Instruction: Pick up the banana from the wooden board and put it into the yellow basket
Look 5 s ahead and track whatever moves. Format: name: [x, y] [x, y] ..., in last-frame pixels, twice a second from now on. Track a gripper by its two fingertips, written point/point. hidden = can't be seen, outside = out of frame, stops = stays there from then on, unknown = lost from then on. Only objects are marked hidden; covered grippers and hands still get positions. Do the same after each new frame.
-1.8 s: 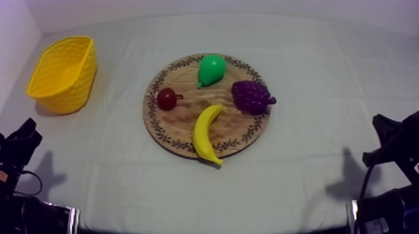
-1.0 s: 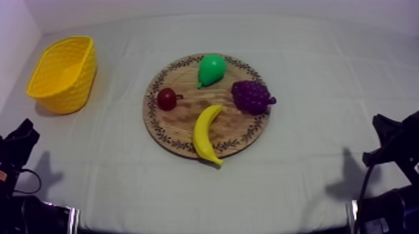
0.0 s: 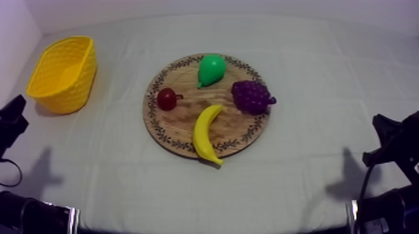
robot's left gripper: [24, 101]/[24, 101] [13, 49]/[13, 49] [39, 7]/[39, 7] [115, 14]/[115, 14] [163, 50]/[163, 50] [186, 67]/[186, 67] [193, 78]/[193, 78] [178, 84]/[204, 90] [166, 85]/[215, 96] [169, 92]/[217, 102] [174, 105]/[220, 115]

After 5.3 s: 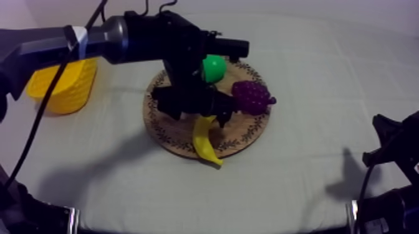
yellow banana: [205, 134] [205, 134] [205, 134] [205, 135] [190, 110] [165, 68] [107, 26] [61, 28] [49, 47] [54, 59] [58, 71]
robot's left gripper: [177, 114]/[221, 124] [180, 122]/[220, 132] [186, 128]/[216, 136] [194, 130]/[211, 134] [192, 123]/[207, 126] [163, 71]/[180, 72] [95, 18]/[110, 14] [44, 29]/[57, 24] [43, 53]/[54, 49] [37, 59]/[60, 51] [29, 42]/[51, 35]

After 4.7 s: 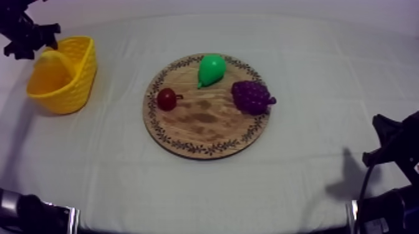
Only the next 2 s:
yellow banana: [56, 63] [60, 76] stops
robot's left gripper: [34, 57]/[59, 48] [27, 32]/[45, 27] [4, 43]/[9, 41] [14, 94]/[14, 94] [37, 125]/[37, 125]

